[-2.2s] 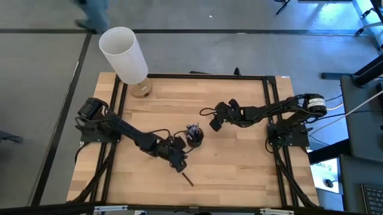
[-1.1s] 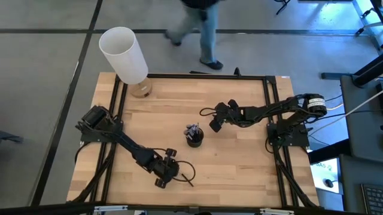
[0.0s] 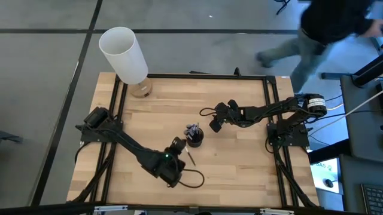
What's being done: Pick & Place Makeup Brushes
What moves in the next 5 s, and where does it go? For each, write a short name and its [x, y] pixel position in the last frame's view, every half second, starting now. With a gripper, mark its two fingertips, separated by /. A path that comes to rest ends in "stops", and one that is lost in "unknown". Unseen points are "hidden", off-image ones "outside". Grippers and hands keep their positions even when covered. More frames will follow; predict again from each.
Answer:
black makeup brush: [189, 154] [190, 130] [191, 122] [192, 127] [192, 129] stops
robot's left gripper: [182, 145]/[182, 145] [188, 126]/[187, 126] [188, 118]/[188, 119] [187, 119]/[186, 120] [184, 113]/[184, 115] [156, 89]/[156, 90] [168, 101]/[169, 102] [175, 95]/[175, 95] [164, 98]/[164, 98] [153, 96]/[153, 96] [150, 97]/[150, 97]
robot's right gripper: [212, 115]/[216, 111] [212, 115]/[216, 111] [212, 115]/[216, 111] [212, 115]/[216, 111] [206, 114]/[209, 109] [207, 111]/[211, 105] [201, 104]/[201, 103] [213, 106]/[213, 106] [226, 108]/[226, 108] [234, 110]/[234, 110] [236, 116]/[236, 116]

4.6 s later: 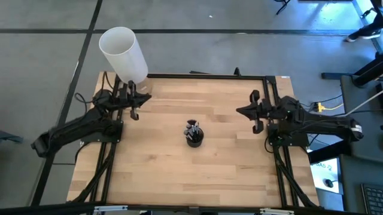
robot's left gripper: [152, 96]/[152, 96] [150, 97]/[150, 97] [145, 99]/[145, 99] [146, 98]/[146, 98] [149, 107]/[149, 107] stops
robot's right gripper: [236, 110]/[236, 110] [236, 117]/[236, 117] [239, 118]/[239, 118] [242, 118]/[242, 118] [241, 122]/[241, 122] [239, 122]/[239, 122] [240, 118]/[240, 117] [242, 110]/[242, 109] [240, 117]/[240, 116] [237, 126]/[237, 124] [237, 126]/[236, 125]

